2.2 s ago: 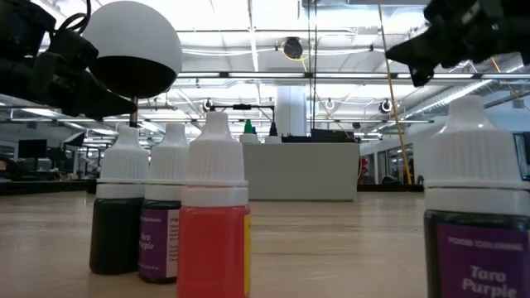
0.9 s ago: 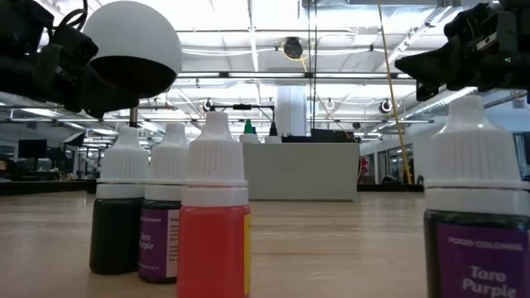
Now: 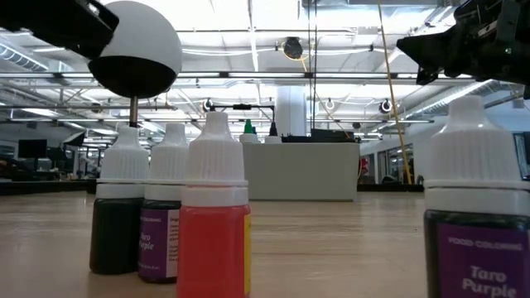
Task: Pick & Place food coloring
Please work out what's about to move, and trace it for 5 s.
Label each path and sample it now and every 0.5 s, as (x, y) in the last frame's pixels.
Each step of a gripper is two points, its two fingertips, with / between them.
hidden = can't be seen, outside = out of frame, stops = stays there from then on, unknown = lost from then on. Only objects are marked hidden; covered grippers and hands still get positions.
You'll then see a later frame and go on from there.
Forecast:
robot's left gripper: (110, 35)/(109, 34) outside outside outside outside outside outside outside outside outside (91, 30)/(65, 20)

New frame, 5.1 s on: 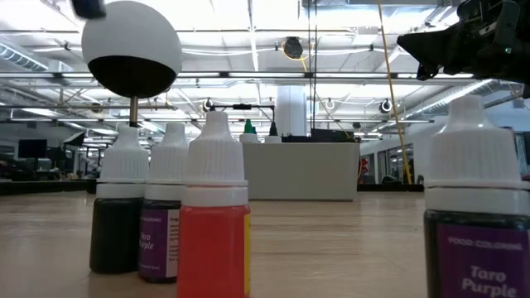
blue food coloring bottle: (87, 2) (80, 53) (97, 86) (152, 91) (301, 50) (309, 87) (315, 117) hidden hidden hidden hidden
robot's left gripper: (102, 0)/outside (101, 34)/(88, 29) (92, 117)/(81, 113) (161, 101)/(155, 94) (302, 52)/(302, 45) (321, 79)/(324, 75) (316, 130)/(319, 129) (315, 162)/(318, 161) (310, 173)/(313, 174) (312, 173)/(315, 174) (318, 155)/(323, 154)

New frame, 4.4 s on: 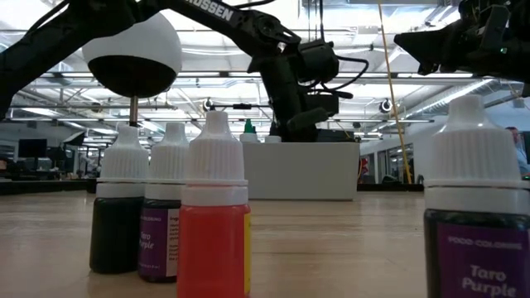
robot's left gripper: (312, 173)/(314, 174) (314, 170)/(319, 171) (284, 46)/(287, 42) outside (136, 50)/(136, 49) (134, 81)/(134, 81) (130, 95)/(130, 95) (128, 105)/(128, 105) (136, 128)/(134, 128) (137, 124)/(136, 124) (142, 108)/(141, 107)
robot's right gripper: (396, 45)/(396, 45) (396, 45)/(396, 45) (396, 47)/(396, 47) (396, 46)/(396, 46) (396, 47)/(396, 47) (396, 47)/(396, 47) (392, 57)/(392, 57) (391, 60)/(391, 60) (390, 66)/(390, 66) (388, 10)/(388, 10) outside

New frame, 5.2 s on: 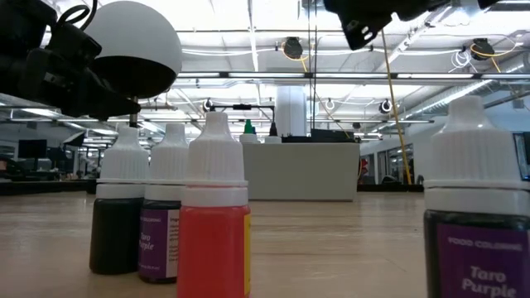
robot's right gripper: outside outside outside outside outside outside outside/(375, 6) outside/(377, 44) outside/(383, 79) outside/(405, 120) (487, 80)/(420, 109)

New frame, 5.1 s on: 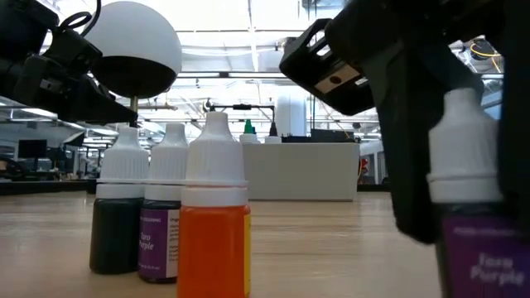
purple food coloring bottle: (477, 204) (398, 91) (362, 28) (369, 38) (382, 67) (358, 90) (333, 106) (322, 120) hidden hidden hidden
robot's right gripper: (487, 72)/(416, 103) outside/(358, 11) outside/(342, 9) (357, 14)/(349, 26) (383, 56)/(375, 65) (346, 72)/(342, 79) (321, 101)/(320, 104) (320, 117)/(319, 118) (316, 129)/(314, 131) (312, 146)/(312, 146) (315, 160)/(315, 160)

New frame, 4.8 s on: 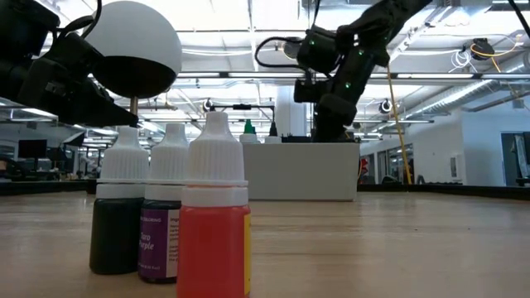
robot's right gripper: (313, 156)/(313, 156) (321, 166)/(321, 166) (322, 167)/(322, 167) (324, 168)/(324, 168) (319, 166)/(319, 166) (317, 152)/(317, 153) (326, 75)/(325, 77) (356, 25)/(356, 25) (389, 24)/(389, 24) (412, 37)/(412, 37) (419, 37)/(419, 37)

